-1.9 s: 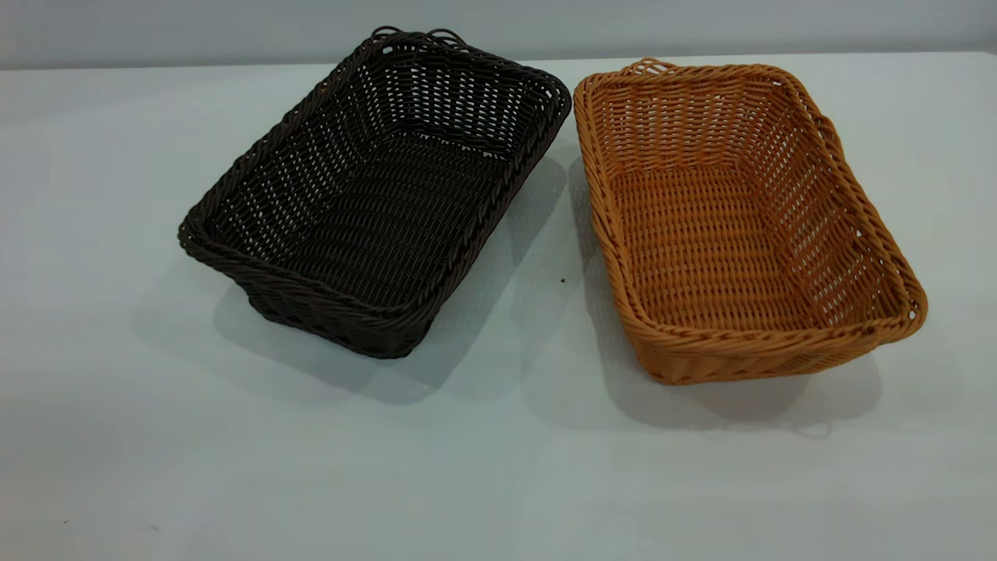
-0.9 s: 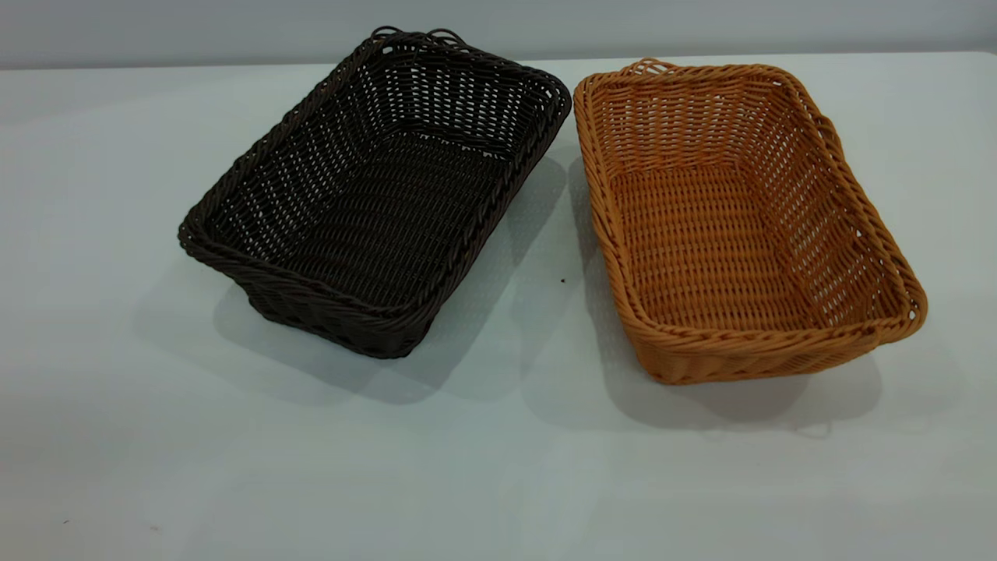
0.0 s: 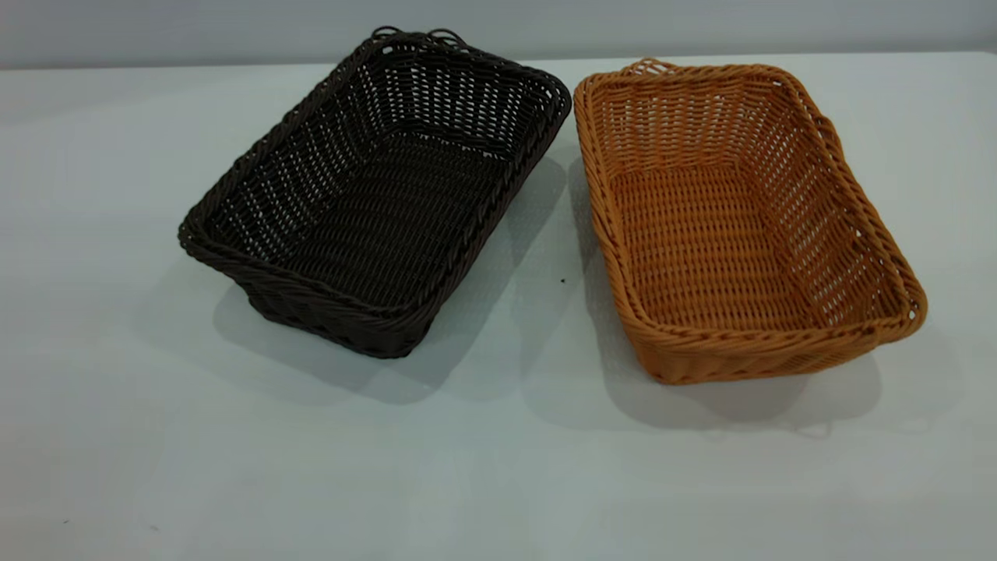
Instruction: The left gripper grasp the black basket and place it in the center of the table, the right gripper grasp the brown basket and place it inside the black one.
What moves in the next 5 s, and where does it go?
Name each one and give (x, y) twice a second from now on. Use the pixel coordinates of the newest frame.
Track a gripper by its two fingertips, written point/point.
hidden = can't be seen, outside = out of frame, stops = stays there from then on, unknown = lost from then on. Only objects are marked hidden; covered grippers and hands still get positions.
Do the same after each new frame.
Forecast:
black wicker basket: (379, 195) (379, 195) (379, 195) (379, 195) (355, 152) (330, 108) (306, 64) stops
brown wicker basket: (742, 223) (742, 223) (742, 223) (742, 223) (746, 218) (751, 214) (755, 209) (753, 226) (749, 230) (738, 195) (718, 138)
robot's left gripper: outside outside (167, 42)/(229, 54) (309, 122)/(356, 139) (338, 115)/(344, 118) outside stops
robot's right gripper: outside outside outside outside (979, 185)/outside (811, 250)/(872, 324) (734, 325)/(785, 404) (677, 245)/(719, 330) (669, 309)/(726, 392) (715, 328)/(773, 392) (770, 245)/(779, 256)

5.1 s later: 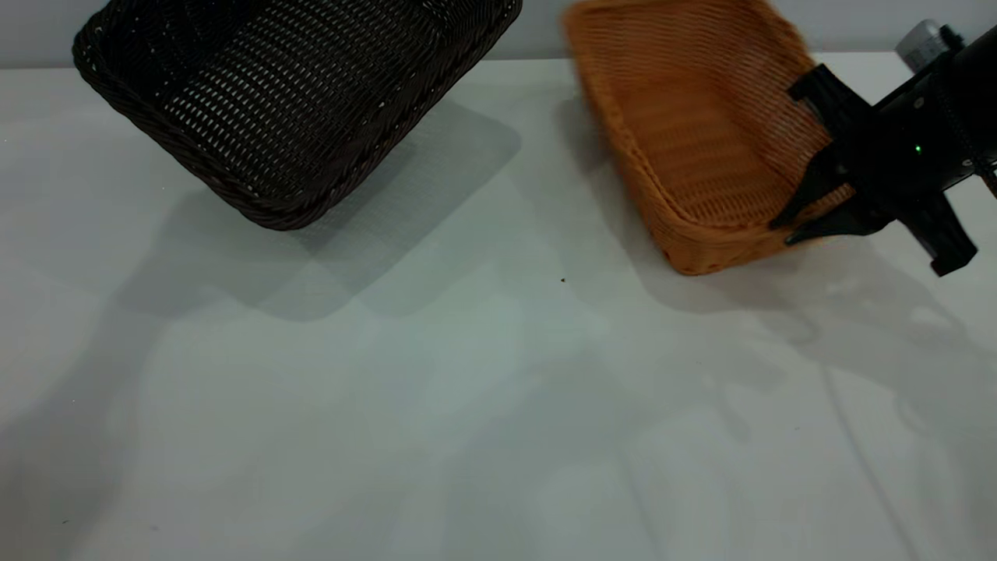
black wicker basket: (299, 70) (299, 70) (299, 72) (297, 75) (300, 92) (363, 157) (455, 234) (484, 285) stops
brown wicker basket: (713, 125) (688, 104) (664, 109) (664, 109) (670, 76) (717, 9) (756, 3) (758, 3) (730, 23) (564, 119) (488, 184)
robot's left gripper: outside outside outside outside outside (406, 25)/(406, 30) (509, 138)/(508, 145) (521, 146)/(520, 180) outside outside outside
robot's right gripper: (788, 240)/(793, 245) (801, 221)/(830, 252) (764, 129)/(802, 175) (754, 172)/(792, 215) (768, 144)/(773, 149) outside outside outside outside (777, 79)/(785, 84) (694, 143)/(702, 147)

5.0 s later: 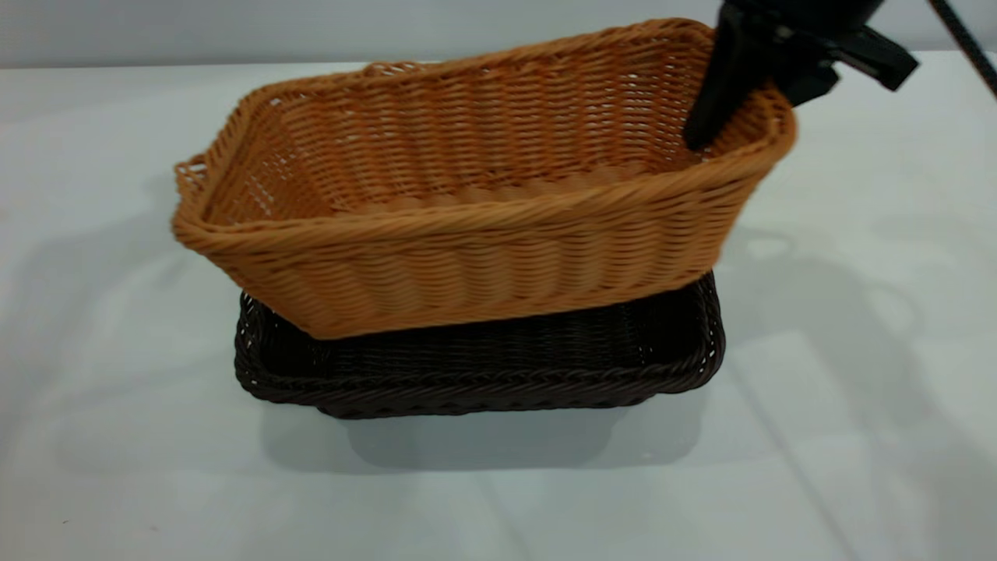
brown wicker basket: (488, 184) (449, 196) (462, 221) (467, 231) stops
robot's right gripper: (694, 143)/(702, 147) (645, 168)/(654, 171) (619, 172)/(674, 195) outside outside stops

